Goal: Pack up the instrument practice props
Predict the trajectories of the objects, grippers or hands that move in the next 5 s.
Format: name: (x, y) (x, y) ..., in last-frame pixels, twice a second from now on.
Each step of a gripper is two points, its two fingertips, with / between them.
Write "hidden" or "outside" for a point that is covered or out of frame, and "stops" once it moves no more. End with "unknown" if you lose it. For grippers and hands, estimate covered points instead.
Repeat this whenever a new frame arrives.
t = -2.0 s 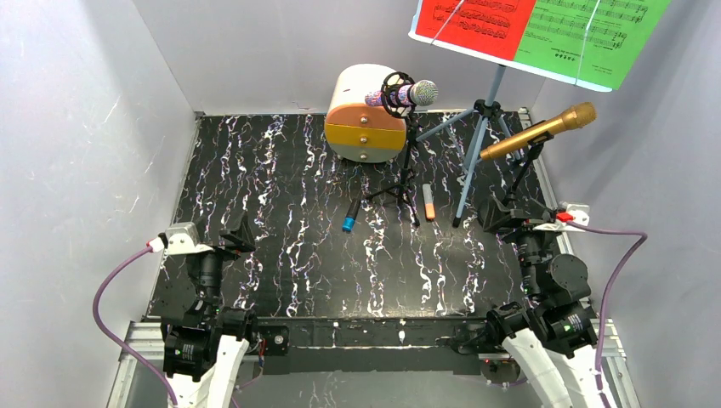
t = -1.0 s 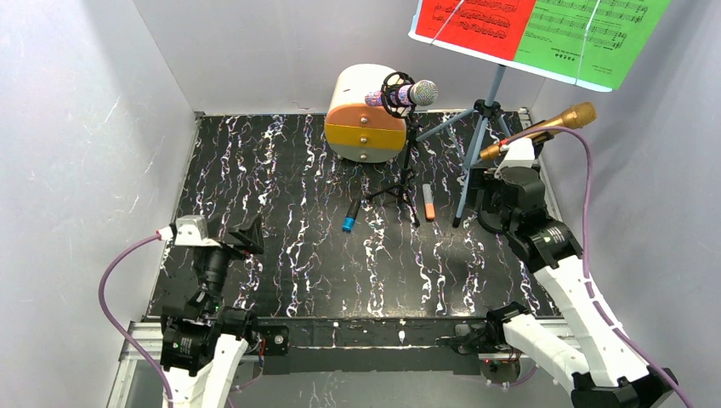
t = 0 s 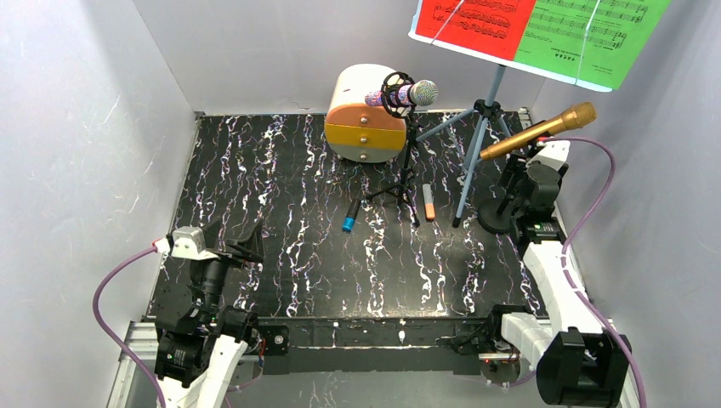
gold microphone on black round-base stand: (527, 161) (525, 166) (521, 173) (495, 177) (460, 192) (392, 222) (355, 218) (338, 217) (328, 218) (319, 217) (327, 211)
robot's left gripper: (223, 215)/(261, 217) (223, 215)/(261, 218) (226, 214)/(264, 217) (233, 213)/(270, 218) (241, 213)/(277, 220) (252, 211)/(286, 223) (288, 194)/(314, 213) (309, 187)/(328, 211) (309, 197)/(328, 221) (310, 199)/(329, 221) (293, 198)/(319, 215)
robot's right gripper: (513, 166)/(540, 174) (523, 168)/(525, 168) (519, 178)/(521, 178) (489, 180)/(491, 180) (455, 191)/(456, 191) (381, 229)/(382, 227) (346, 224)/(347, 222) (329, 224)/(329, 222) (318, 226)/(318, 224) (314, 223)/(314, 221) (321, 213)/(322, 211)

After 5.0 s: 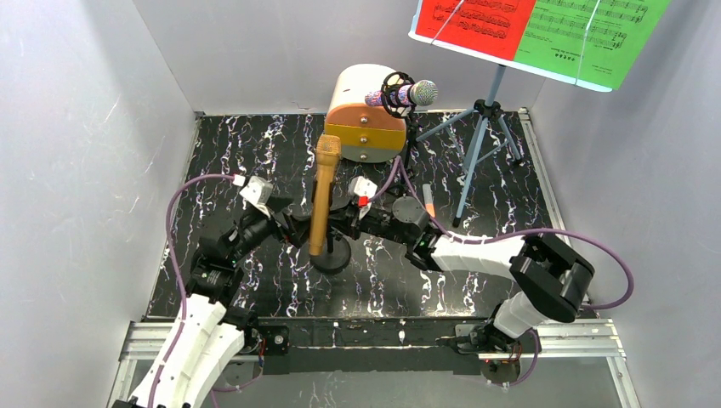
gold microphone on black round-base stand: (327, 211) (319, 203) (320, 198) (321, 196) (321, 196) (321, 196) (319, 197) (326, 194) (337, 190) stops
robot's left gripper: (294, 198)/(320, 215) (241, 208)/(276, 206) (227, 214)/(263, 207) (226, 215)/(263, 209) (232, 214)/(268, 210) (239, 214)/(275, 212) (240, 213)/(276, 212) (261, 206)/(294, 211) (290, 204)/(318, 223) (310, 207)/(332, 236) (321, 212)/(338, 236)
robot's right gripper: (321, 213)/(321, 211) (321, 202)/(323, 201) (322, 205)/(331, 199) (330, 216)/(346, 194) (333, 218)/(333, 194) (322, 212)/(320, 201) (317, 208)/(317, 206) (327, 193)/(328, 192) (338, 186)/(339, 185) (337, 193)/(339, 193) (336, 194)/(338, 193)

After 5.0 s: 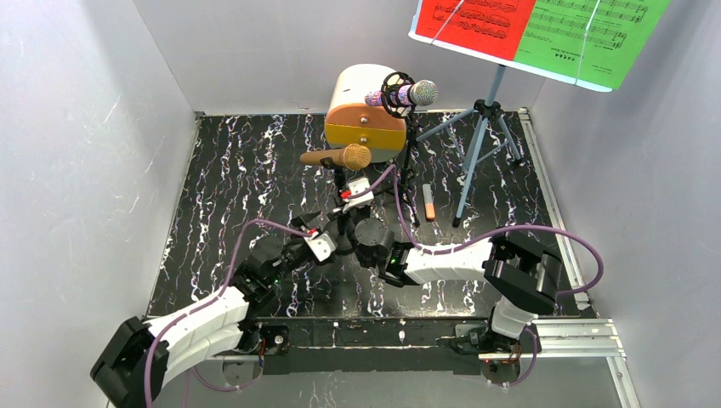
robot's left gripper: (321, 212)/(337, 236) (319, 205)/(337, 227) (312, 209)/(331, 231) (314, 215)/(331, 238) (318, 216)/(334, 240) (326, 218)/(337, 238) (338, 216)/(346, 233) (341, 217)/(346, 227) (339, 215)/(344, 227) (339, 217)/(342, 221) (346, 213)/(350, 217)
robot's right gripper: (336, 194)/(338, 193) (321, 210)/(334, 201) (333, 213)/(345, 193) (330, 218)/(330, 196) (325, 208)/(325, 206) (344, 202)/(345, 200) (344, 201)/(345, 199) (342, 202)/(343, 200) (342, 203)/(343, 201) (341, 203)/(342, 201) (348, 196)/(348, 195)

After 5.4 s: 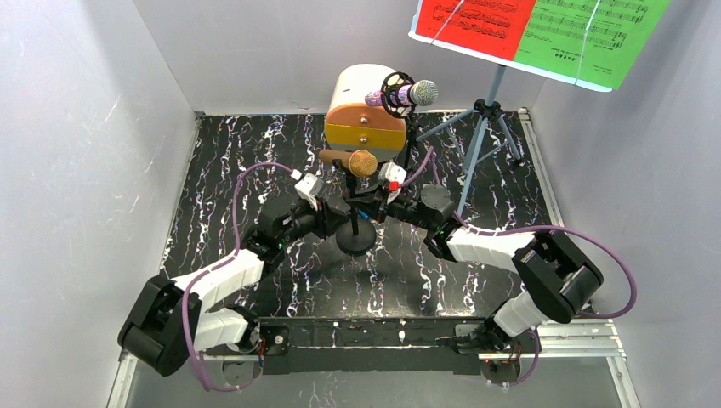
robot's left gripper: (346, 215)/(349, 217) (347, 217)/(349, 215) (346, 219)/(346, 213) (339, 220)/(343, 210) (338, 225)/(341, 217) (341, 220)/(342, 214) (337, 220)/(337, 216) (336, 219)/(335, 213) (318, 206)/(332, 202) (311, 205)/(330, 220) (321, 210)/(339, 230)

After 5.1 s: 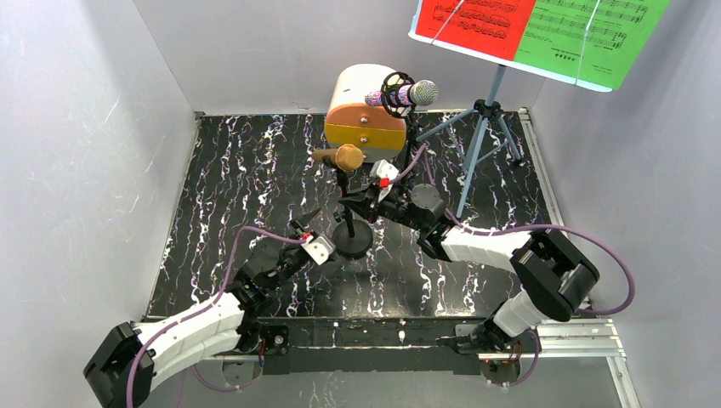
robot's left gripper: (321, 209)/(339, 230) (329, 216)/(343, 237) (337, 217)/(345, 233) (341, 217)/(346, 228) (343, 218)/(345, 221) (342, 216)/(345, 219) (338, 214)/(347, 218) (332, 215)/(346, 220) (330, 213)/(344, 221) (342, 220)/(345, 221) (344, 222)/(345, 221)

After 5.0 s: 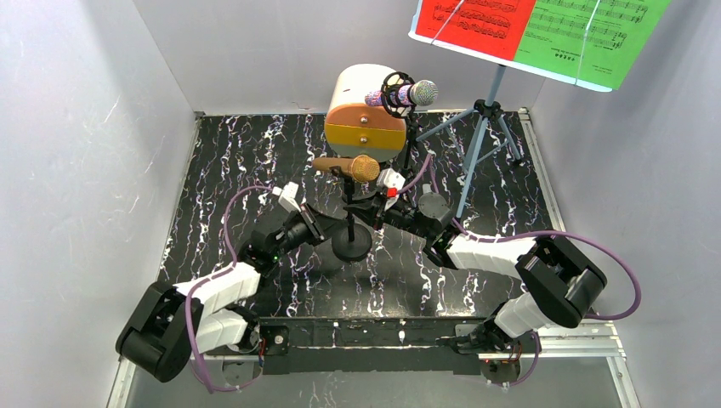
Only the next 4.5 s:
robot's left gripper: (344, 222)/(345, 221) (335, 224)/(339, 214) (306, 212)/(328, 215) (304, 206)/(326, 230) (330, 210)/(343, 235) (334, 219)/(340, 235) (336, 221)/(341, 232) (337, 220)/(344, 232) (338, 221)/(342, 227) (338, 222)/(348, 233)

